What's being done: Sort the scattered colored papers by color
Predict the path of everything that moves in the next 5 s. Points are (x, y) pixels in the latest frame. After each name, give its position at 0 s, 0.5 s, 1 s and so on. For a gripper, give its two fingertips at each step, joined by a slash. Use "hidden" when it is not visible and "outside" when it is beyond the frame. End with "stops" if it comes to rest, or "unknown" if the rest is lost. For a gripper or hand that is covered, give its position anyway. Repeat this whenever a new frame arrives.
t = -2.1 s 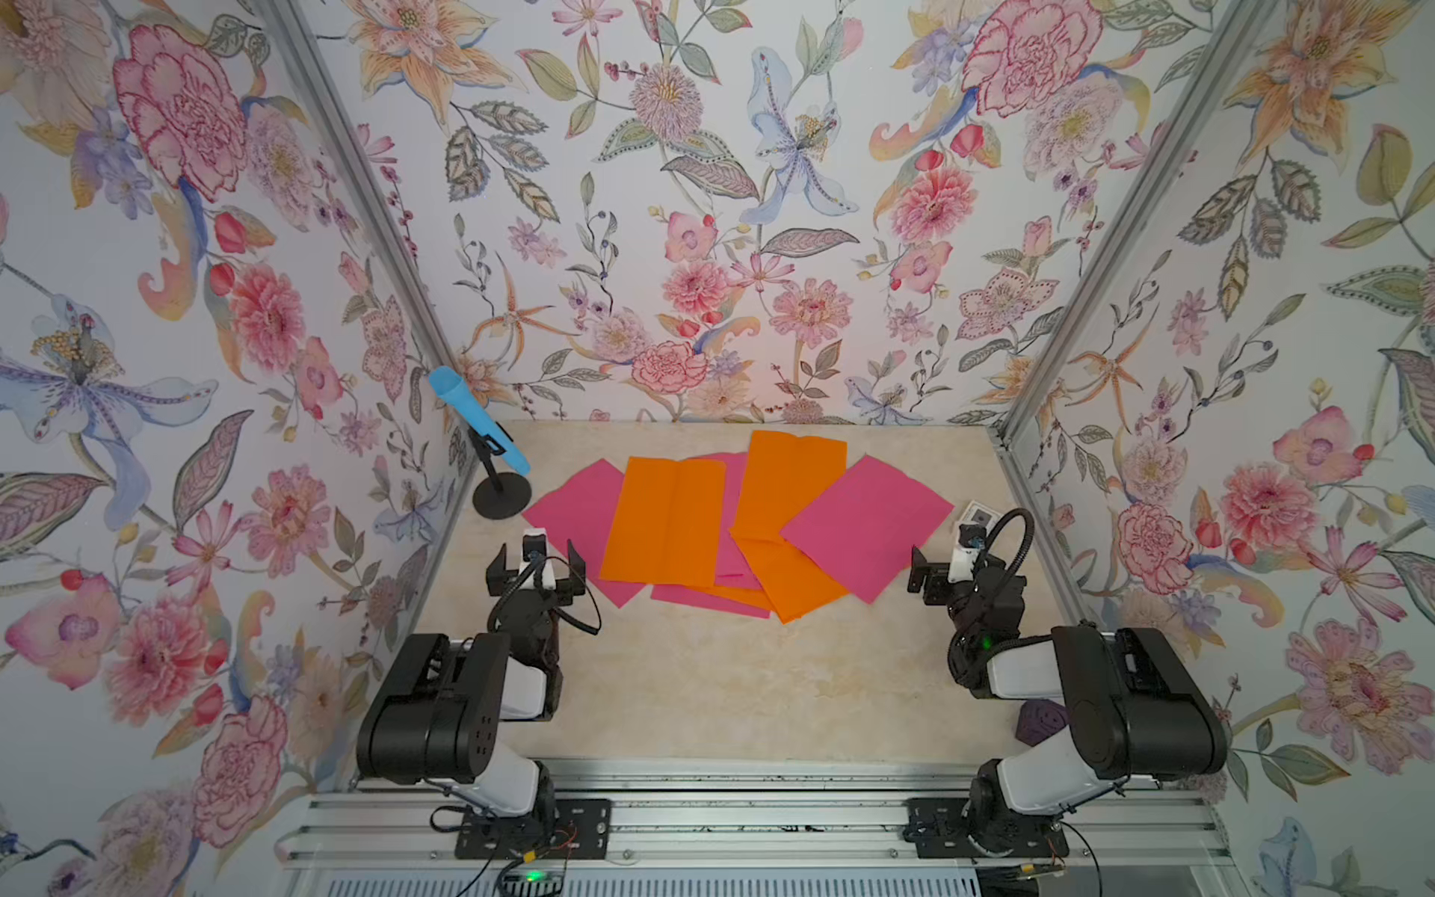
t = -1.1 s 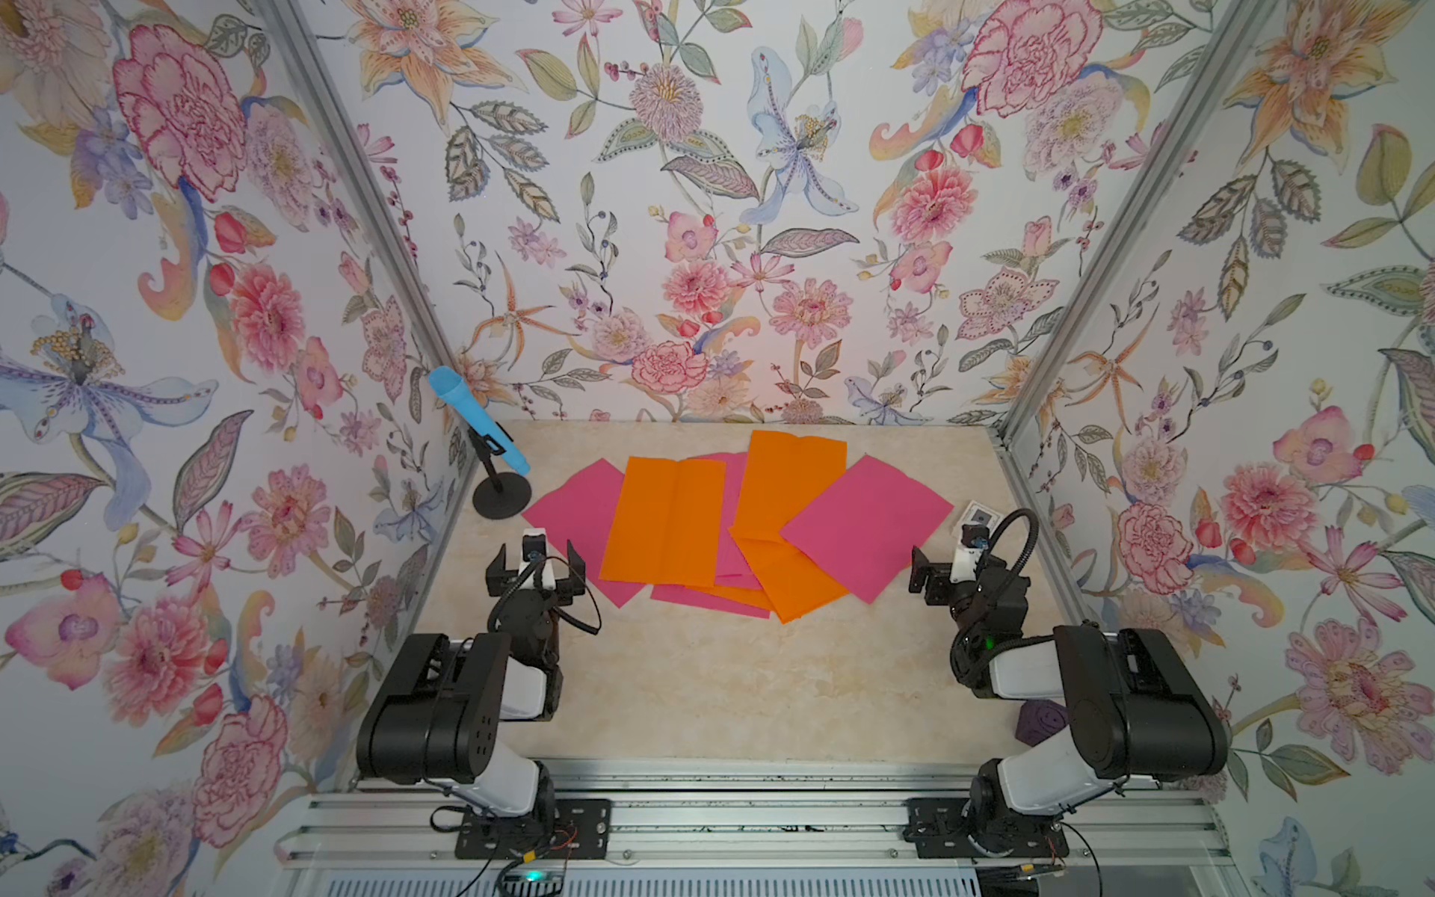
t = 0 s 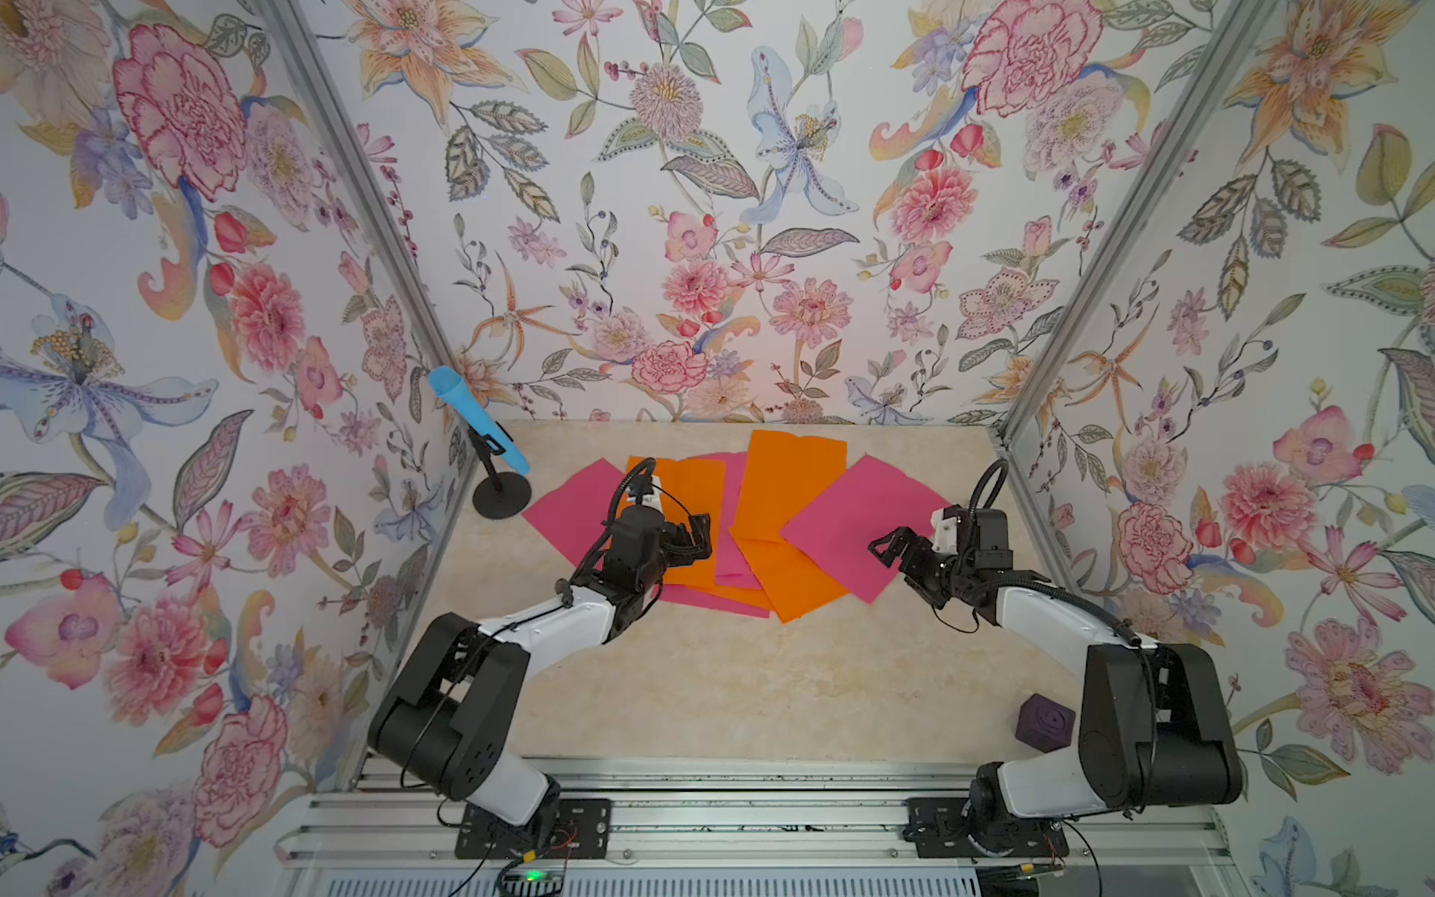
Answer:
pink paper sheet: (865, 523) (865, 523) (865, 525) (865, 525) (870, 520) (874, 518) (876, 516) (877, 514) (857, 516) (762, 567) (748, 624)
robot's left gripper: (659, 525)/(708, 518) (705, 565)/(751, 556) (693, 570)/(741, 559) (673, 610)/(722, 594) (686, 578)/(731, 559) (686, 566)/(732, 548) (689, 565)/(735, 548) (681, 553)/(730, 541) (679, 542)/(729, 535) (621, 519)/(673, 504) (613, 554)/(664, 539)
robot's right gripper: (871, 546)/(905, 576) (872, 569)/(900, 607) (865, 556)/(890, 594) (864, 552)/(887, 590) (860, 552)/(884, 587) (865, 566)/(878, 594) (870, 575)/(874, 588) (876, 559)/(876, 560) (865, 518)/(866, 519) (768, 554)/(768, 554) (784, 678)/(785, 679)

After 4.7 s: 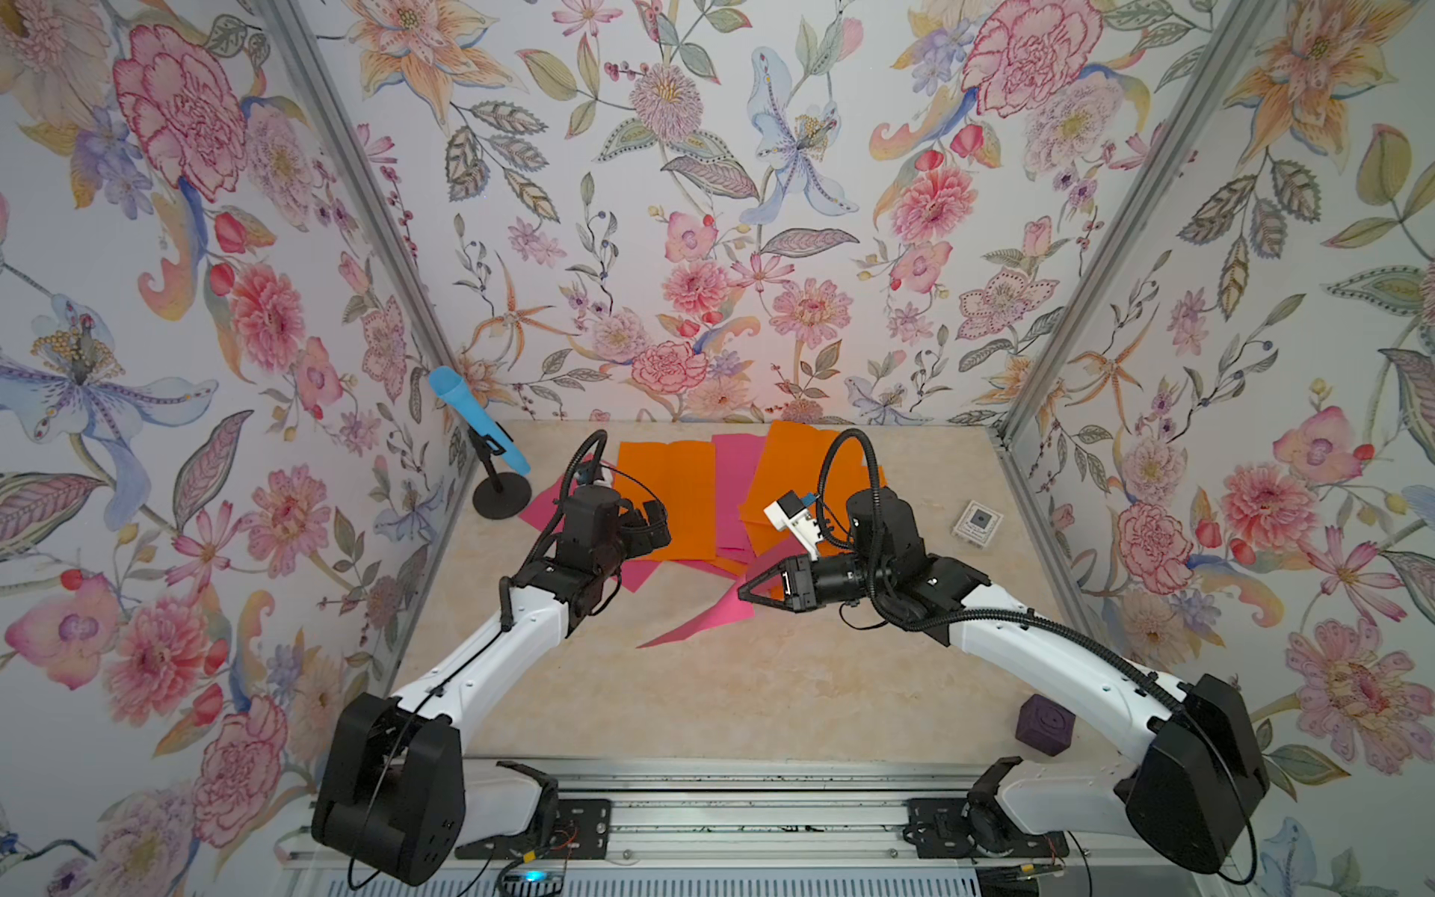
pink paper sheet: (731, 605) (760, 637) (795, 643) (825, 649) stops
robot's left gripper: (612, 525)/(664, 510) (626, 555)/(676, 542) (666, 553)/(716, 545) (689, 563)/(738, 557) (696, 518)/(746, 516) (709, 471)/(752, 468) (731, 459)/(768, 454) (739, 467)/(775, 461) (740, 475)/(775, 466) stops
robot's right gripper: (740, 594)/(740, 594) (824, 695)/(825, 696) (865, 705)/(866, 706) (890, 716)/(896, 721) (884, 637)/(927, 664) (868, 558)/(896, 587) (854, 511)/(868, 534) (844, 501)/(856, 522) stops

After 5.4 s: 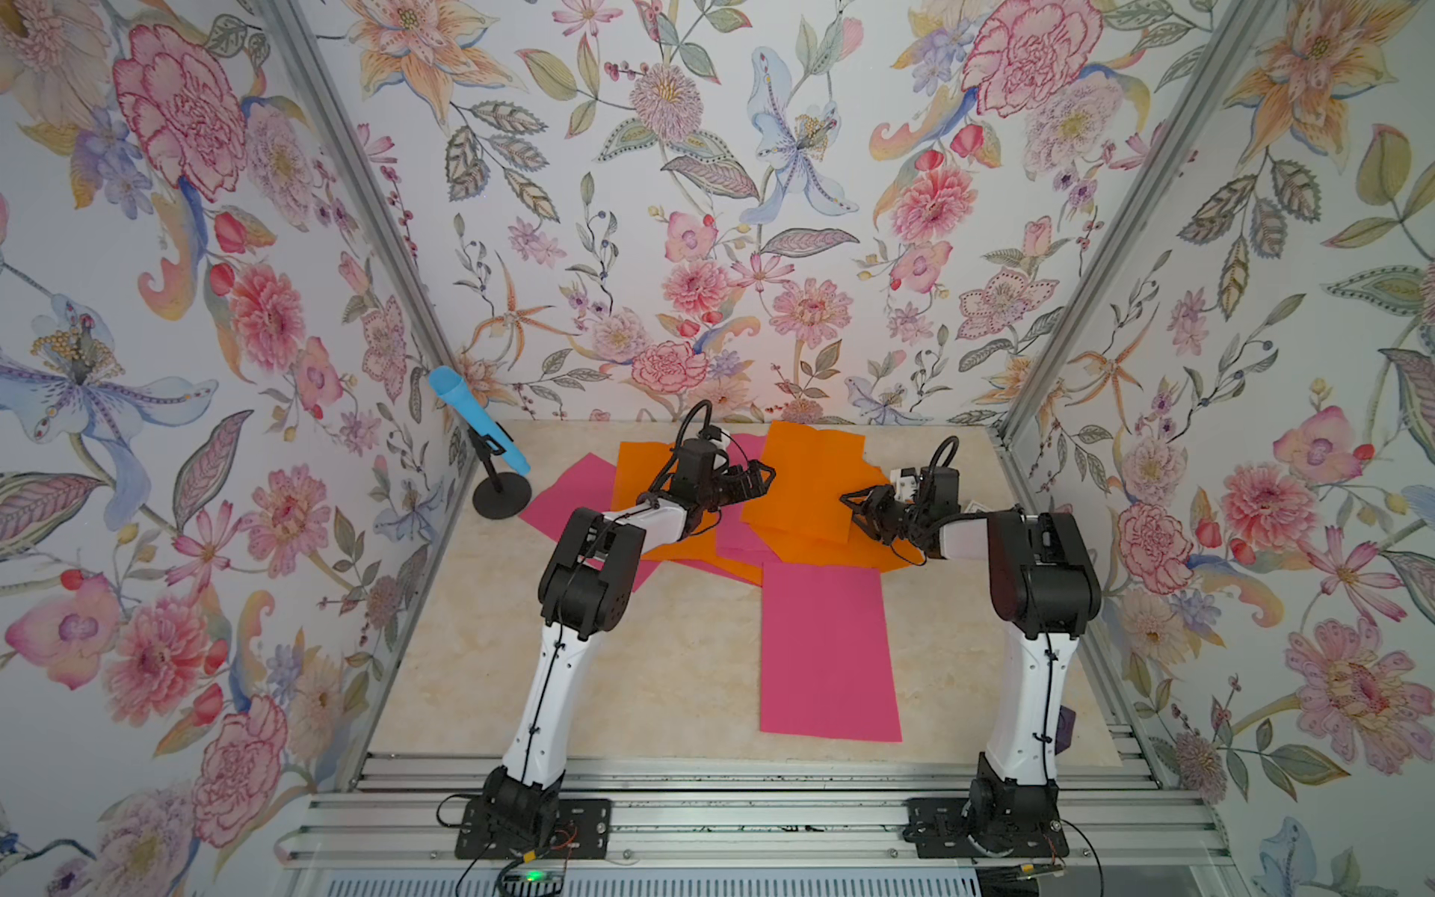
orange paper sheet: (807, 480) (805, 475) (811, 463) (768, 496) (695, 583) (654, 650) stops
robot's left gripper: (740, 482)/(774, 472) (741, 483)/(776, 473) (707, 456)/(744, 445) (670, 476)/(711, 466) (634, 466)/(681, 456) (617, 495)/(664, 482) (622, 499)/(670, 489) (628, 518)/(678, 508) (611, 609)/(661, 590) (608, 616)/(657, 597) (614, 587)/(664, 569)
robot's right gripper: (841, 497)/(847, 512) (836, 483)/(837, 484) (831, 447)/(831, 448) (766, 475)/(767, 475) (681, 552)/(682, 552) (685, 648)/(686, 648) (697, 665)/(699, 665) (692, 657)/(723, 674) (777, 573)/(815, 593) (838, 565)/(874, 591) (873, 551)/(902, 583)

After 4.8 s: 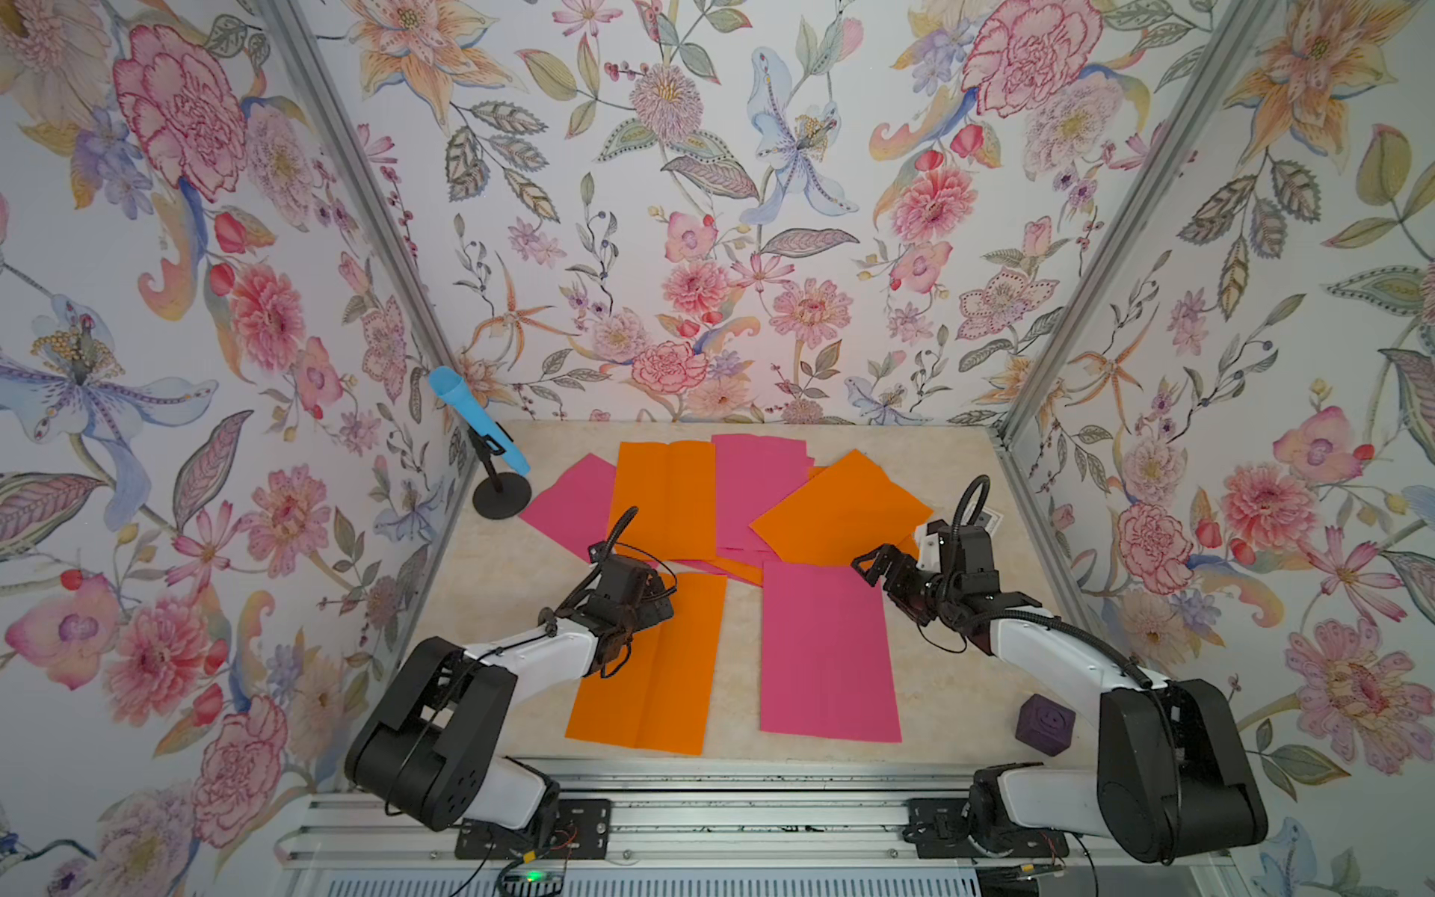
orange paper sheet: (843, 518) (843, 518) (843, 518) (843, 518) (843, 518) (842, 517) (840, 511) (843, 502) (863, 507) (874, 485) (884, 464)
robot's left gripper: (611, 611)/(661, 593) (631, 567)/(681, 553) (710, 468)/(757, 471) (741, 467)/(782, 471) stops
robot's right gripper: (854, 563)/(888, 592) (872, 540)/(894, 570) (872, 535)/(887, 564) (870, 529)/(884, 557) (872, 529)/(885, 558) (871, 532)/(883, 560) (869, 530)/(871, 538) (874, 513)/(875, 515) (890, 498)/(894, 508) (879, 498)/(880, 499) (893, 474)/(893, 475)

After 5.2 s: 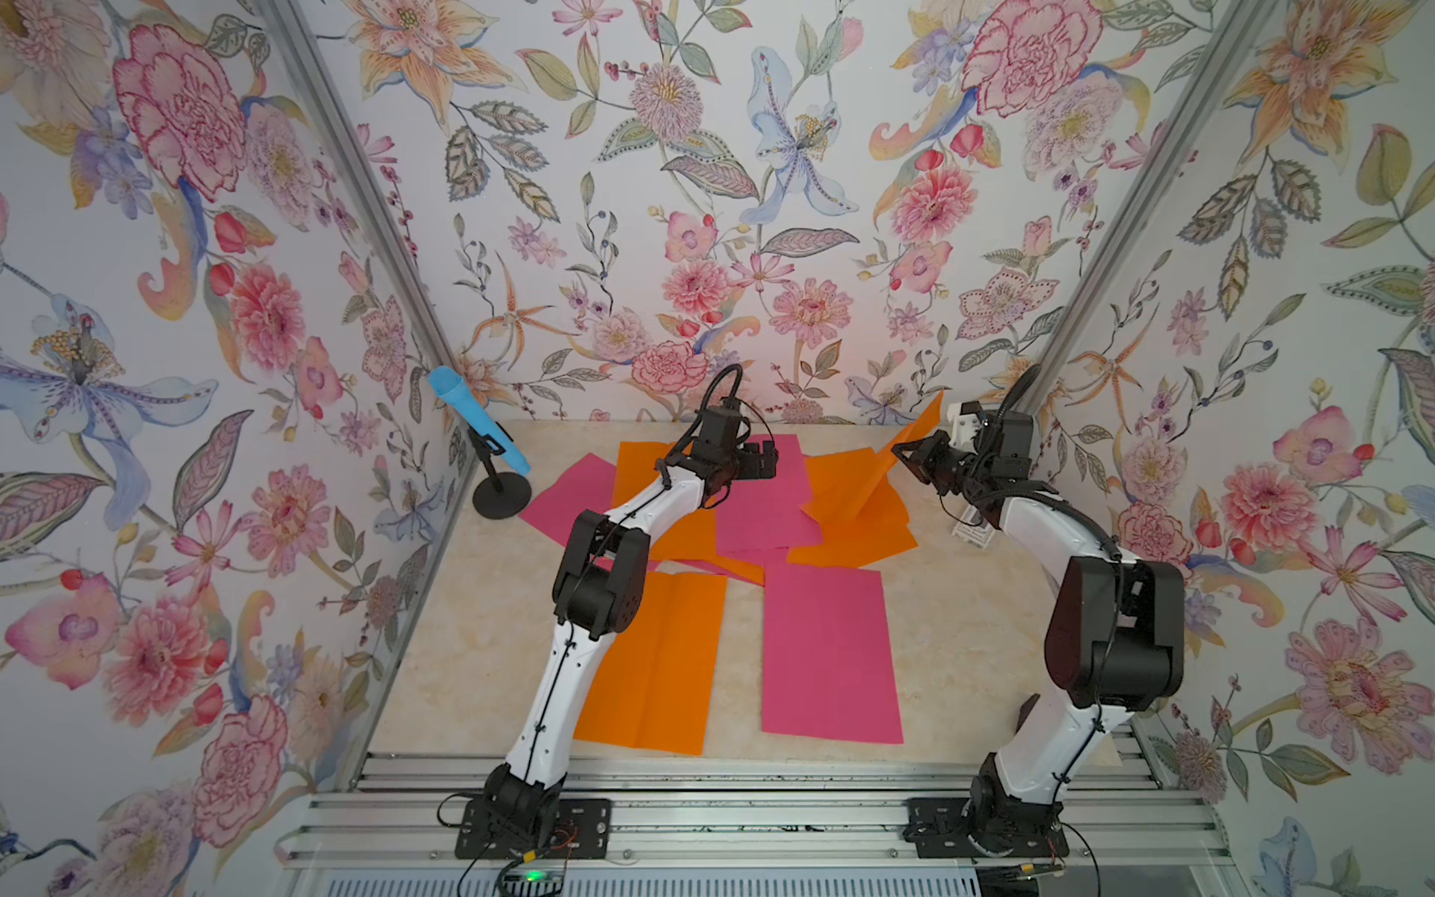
orange paper sheet: (888, 455) (787, 508) (686, 561) (645, 630) (637, 655) stops
robot's left gripper: (731, 455)/(775, 453) (642, 496)/(693, 487) (554, 539)/(604, 512) (543, 558)/(593, 528) (552, 571)/(601, 543) (570, 569)/(620, 546) (597, 506)/(646, 490) (595, 476)/(641, 464) (586, 493)/(628, 477) (602, 502)/(640, 484) (622, 492)/(648, 476)
robot's right gripper: (893, 448)/(893, 449) (795, 460)/(796, 461) (703, 526)/(704, 526) (678, 625)/(678, 626) (682, 630)/(689, 635) (702, 597)/(722, 608) (742, 508)/(769, 522) (715, 496)/(742, 512) (701, 493)/(727, 509) (693, 498)/(718, 515) (690, 495)/(713, 513)

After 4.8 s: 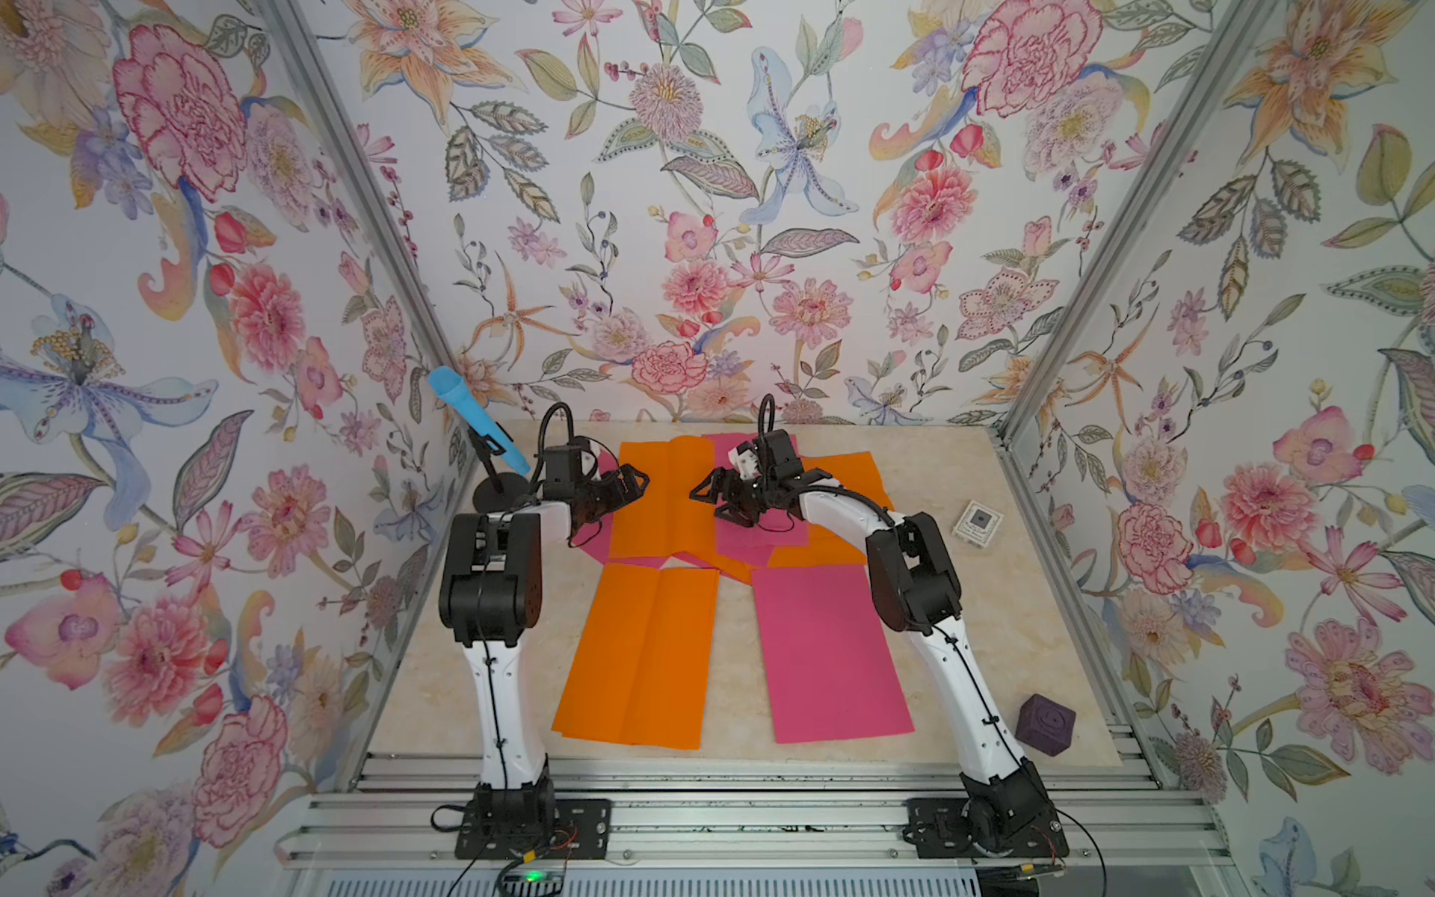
orange paper sheet: (666, 498) (670, 494) (672, 493) (675, 491) (675, 491) (684, 482) (682, 482) (677, 477) (677, 473) (675, 426) (684, 500)
robot's left gripper: (615, 496)/(648, 478) (622, 484)/(649, 468) (620, 497)/(646, 482) (627, 495)/(649, 483) (630, 493)/(652, 480) (656, 469)/(666, 457) (640, 477)/(647, 474) (635, 463)/(644, 459) (645, 459)/(645, 459) (679, 413)/(680, 412) (648, 493)/(648, 493)
robot's right gripper: (689, 495)/(713, 513) (691, 494)/(714, 512) (696, 492)/(719, 510) (696, 492)/(719, 510) (696, 491)/(719, 510) (698, 489)/(719, 508) (701, 488)/(721, 507) (709, 485)/(730, 505) (714, 483)/(735, 504) (747, 464)/(767, 486) (753, 481)/(770, 505)

